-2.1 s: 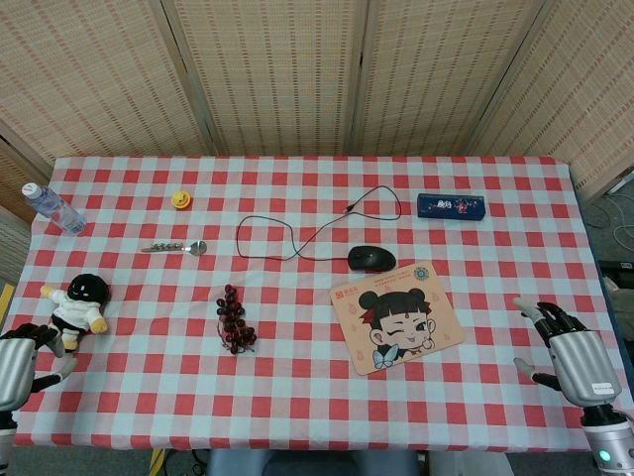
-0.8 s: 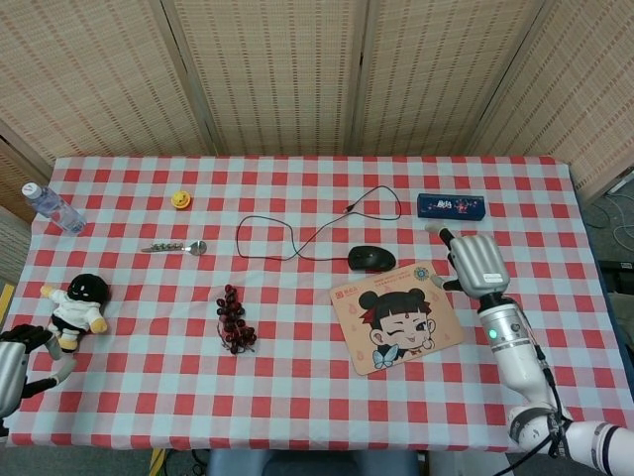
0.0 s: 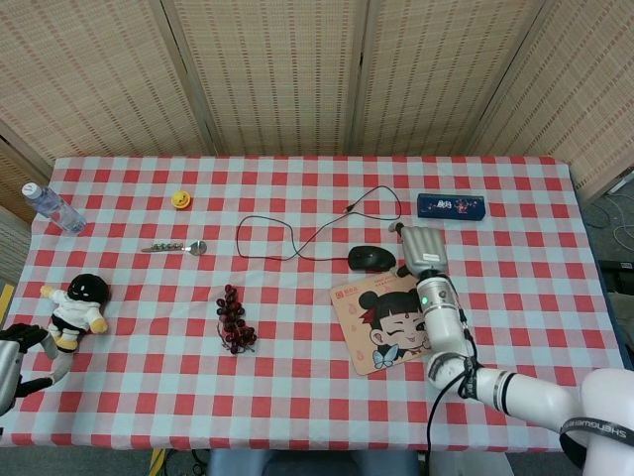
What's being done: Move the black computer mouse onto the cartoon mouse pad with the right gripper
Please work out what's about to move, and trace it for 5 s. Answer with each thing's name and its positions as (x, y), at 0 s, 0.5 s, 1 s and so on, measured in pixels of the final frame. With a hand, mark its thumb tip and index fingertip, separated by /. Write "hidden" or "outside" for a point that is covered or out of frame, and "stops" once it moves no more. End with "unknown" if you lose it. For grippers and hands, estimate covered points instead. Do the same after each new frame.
black wired computer mouse: (371, 259) (371, 259) (371, 259) (371, 259) (371, 259) (370, 258) (375, 266) (389, 284) (396, 294) (395, 301) (394, 304)
left robot hand: (69, 365)/(54, 357) (69, 366)/(54, 357) (68, 364)/(52, 358) (68, 363)/(50, 359) (67, 363)/(48, 359) (67, 365)/(48, 360) (68, 367)/(52, 361) (69, 367)/(50, 364) (68, 366)/(40, 371) (64, 365)/(32, 374) (62, 365)/(30, 374)
right robot hand: (393, 270)/(390, 229) (382, 274)/(382, 236) (375, 276)/(376, 240) (369, 273)/(372, 241) (369, 273)/(372, 242) (368, 272)/(371, 242) (374, 281)/(375, 250) (392, 301)/(389, 267) (401, 311)/(396, 276) (402, 316)/(394, 283) (406, 319)/(393, 281)

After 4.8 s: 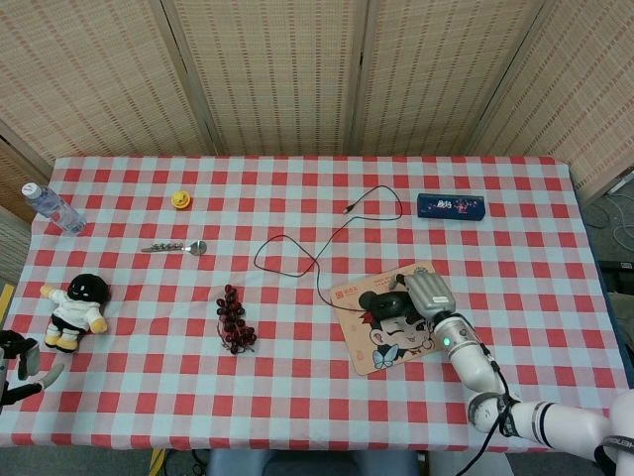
black wired computer mouse: (394, 304) (394, 304) (394, 304) (394, 304) (394, 305) (392, 314) (387, 323) (383, 328) stops
left robot hand: (62, 365)/(31, 374) (61, 364)/(30, 374) (62, 365)/(31, 374) (61, 364)/(30, 373) (61, 364)/(30, 373) (60, 363)/(29, 373) (57, 363)/(25, 373) (54, 362)/(22, 372) (45, 363)/(14, 372) (35, 361)/(4, 372) (32, 360)/(1, 371)
right robot hand: (402, 319)/(391, 288) (411, 318)/(395, 271) (427, 314)/(412, 280) (423, 316)/(408, 284) (421, 324)/(408, 291) (423, 335)/(408, 303) (422, 346)/(407, 315) (422, 349)/(408, 318) (409, 351)/(389, 320) (392, 354)/(367, 325) (387, 355)/(363, 328)

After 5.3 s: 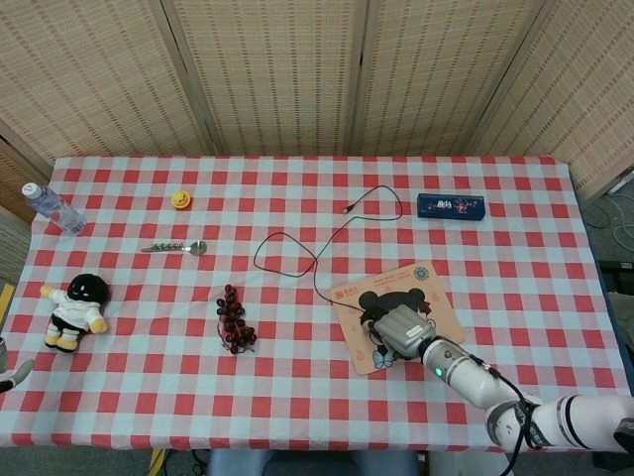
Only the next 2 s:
black wired computer mouse: (384, 328) (394, 318) (403, 315) stops
left robot hand: (33, 360)/(1, 371) (35, 360)/(2, 372) (37, 360)/(5, 372) (42, 362)/(11, 372) (48, 363)/(18, 372)
right robot hand: (387, 354)/(365, 328) (399, 346)/(378, 318) (414, 339)/(394, 310) (435, 337)/(413, 303) (455, 336)/(429, 297)

